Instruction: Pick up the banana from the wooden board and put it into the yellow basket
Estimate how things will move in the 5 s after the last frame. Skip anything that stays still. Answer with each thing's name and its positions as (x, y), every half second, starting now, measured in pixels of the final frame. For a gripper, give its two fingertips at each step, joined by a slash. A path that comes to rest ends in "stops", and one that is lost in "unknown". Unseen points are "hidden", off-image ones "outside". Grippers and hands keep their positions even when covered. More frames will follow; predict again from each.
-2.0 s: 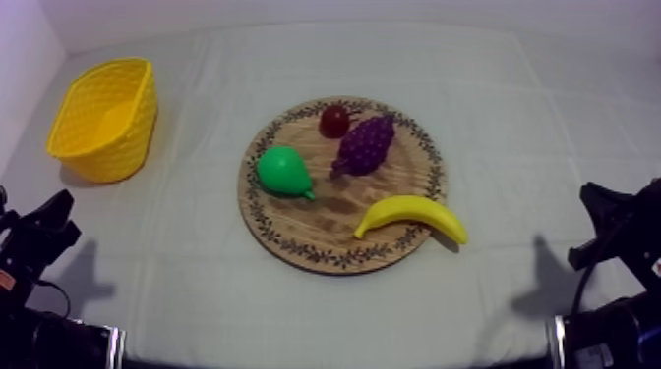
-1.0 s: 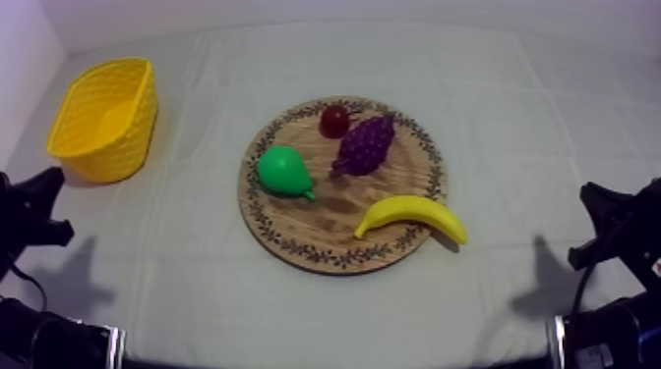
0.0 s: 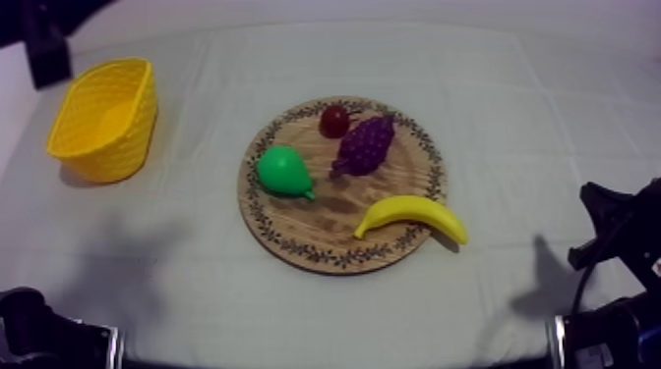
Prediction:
robot's left gripper: outside (276, 130)/(276, 131) (291, 173)/(291, 174) (309, 176)/(309, 176) (305, 172)/(314, 186) (294, 156)/(325, 207) (326, 161)/(355, 210) (359, 171)/(387, 216) (367, 177)/(396, 220) (375, 185)/(401, 223) (381, 196)/(398, 218)

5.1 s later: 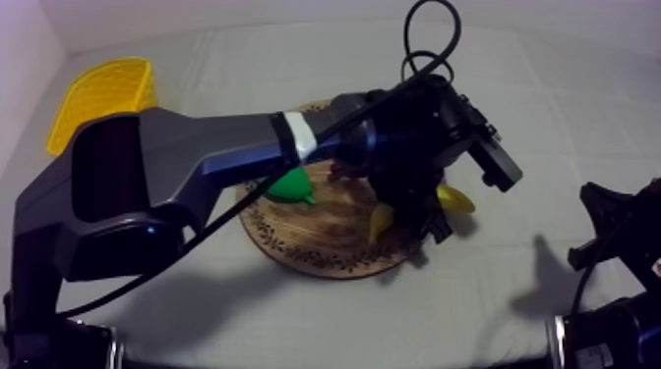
yellow banana: (417, 206) (298, 130) (180, 53) (102, 52) (92, 94) (102, 112) (107, 117) (109, 122) stops
robot's left gripper: (381, 194)/(398, 215) (346, 122)/(368, 143) (173, 24)/(198, 32) (73, 65)/(94, 64) (74, 117)/(94, 115) (88, 130)/(109, 128) (87, 129)/(114, 126) (105, 83)/(107, 83) (38, 105)/(38, 105) (55, 195)/(56, 195) (57, 196)/(57, 196)

